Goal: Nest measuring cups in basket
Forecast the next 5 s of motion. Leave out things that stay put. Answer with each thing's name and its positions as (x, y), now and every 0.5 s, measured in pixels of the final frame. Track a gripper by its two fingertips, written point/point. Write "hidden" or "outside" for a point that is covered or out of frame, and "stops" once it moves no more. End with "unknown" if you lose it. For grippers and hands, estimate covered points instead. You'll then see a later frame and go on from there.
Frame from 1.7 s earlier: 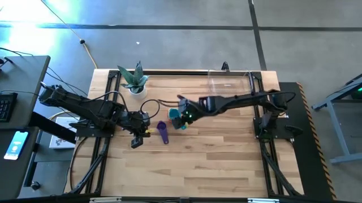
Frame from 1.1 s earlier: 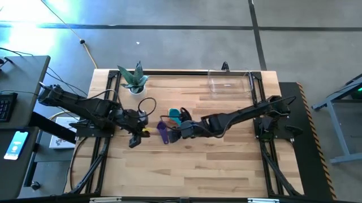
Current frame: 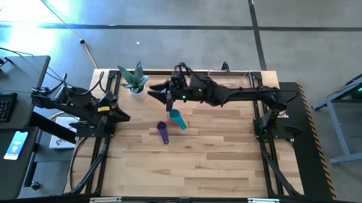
teal measuring cup: (177, 118) (177, 118) (177, 118) (177, 118) (177, 118) (177, 118) (177, 117) (177, 116) (177, 114) (178, 110) (178, 106)
coral measuring cup: (176, 118) (176, 118) (176, 118) (176, 118) (176, 118) (176, 118) (176, 117) (176, 116) (176, 115) (177, 111) (177, 107)
robot's right gripper: (149, 92)/(150, 88) (150, 113)/(153, 108) (151, 133)/(153, 128) (153, 135)/(155, 130) (152, 132)/(156, 125) (155, 134)/(159, 128) (155, 135)/(158, 129) (169, 134)/(173, 127) (172, 128)/(176, 122) (172, 120)/(177, 114) (161, 132)/(166, 127)

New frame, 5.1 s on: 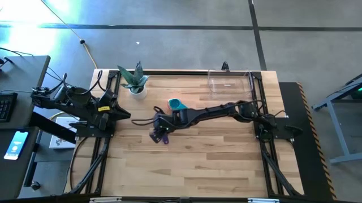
purple measuring cup: (163, 131) (163, 131) (163, 131) (163, 131) (165, 132) (167, 130) (173, 118) (178, 112) (180, 107) stops
robot's right gripper: (155, 132)/(160, 127) (152, 130)/(157, 125) (156, 132)/(160, 126) (158, 133)/(162, 128) (161, 133)/(162, 131) (161, 129)/(161, 129) (165, 118)/(165, 118) (172, 114)/(172, 114) (173, 109)/(173, 109) (173, 108)/(173, 107) (174, 107)/(174, 106)

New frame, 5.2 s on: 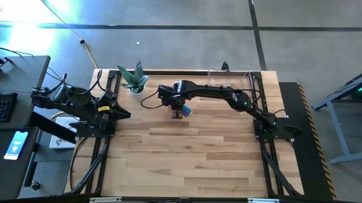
robot's left gripper: (132, 115)/(131, 117) (132, 115)/(131, 117) (132, 115)/(131, 117) (132, 115)/(131, 116) (132, 114)/(132, 115) (132, 113)/(132, 115) (133, 104)/(133, 105) (133, 100)/(133, 102) (133, 100)/(133, 102) (132, 98)/(133, 100) (132, 97)/(132, 98)
robot's right gripper: (176, 106)/(176, 105) (176, 116)/(177, 115) (181, 120)/(181, 119) (183, 117)/(184, 115) (182, 122)/(183, 120) (178, 115)/(179, 114) (181, 102)/(182, 100) (181, 98)/(186, 92) (182, 108)/(186, 101) (180, 110)/(183, 103) (180, 113)/(183, 106)

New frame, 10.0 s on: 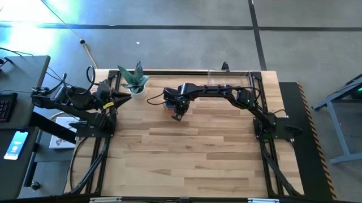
purple measuring cup: (175, 105) (175, 105) (174, 103) (175, 103) (176, 103) (177, 103) (176, 103) (176, 101) (178, 97) (180, 95) (182, 93)
teal measuring cup: (174, 105) (174, 105) (173, 104) (174, 103) (175, 104) (176, 104) (175, 103) (175, 102) (177, 98) (179, 95) (180, 94)
coral measuring cup: (174, 107) (174, 106) (173, 105) (173, 105) (174, 105) (175, 105) (175, 105) (175, 104) (176, 99) (178, 97) (180, 96)
robot's right gripper: (180, 113)/(182, 109) (180, 112)/(182, 108) (179, 109)/(180, 106) (181, 109)/(183, 106) (182, 111)/(184, 107) (180, 111)/(184, 105) (180, 110)/(183, 106) (181, 109)/(183, 106) (182, 104)/(184, 101) (184, 101)/(186, 98) (186, 100)/(188, 97)

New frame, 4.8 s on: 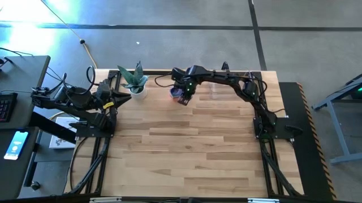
purple measuring cup: (181, 93) (182, 94) (184, 95) (183, 94) (182, 94) (183, 94) (184, 92) (191, 91) (204, 87) (224, 80) (225, 83)
teal measuring cup: (180, 94) (181, 95) (183, 96) (182, 95) (182, 95) (182, 95) (183, 93) (190, 92) (204, 88) (223, 82) (224, 84)
coral measuring cup: (179, 96) (181, 97) (182, 98) (182, 98) (181, 98) (181, 98) (183, 96) (189, 94) (203, 91) (221, 84) (222, 86)
robot's right gripper: (185, 100)/(187, 97) (188, 101)/(189, 97) (190, 101)/(191, 98) (189, 100)/(191, 97) (188, 101)/(189, 97) (187, 101)/(189, 98) (190, 98)/(192, 95) (191, 97)/(193, 94) (208, 97)/(211, 94) (226, 90)/(229, 88) (229, 90)/(232, 88)

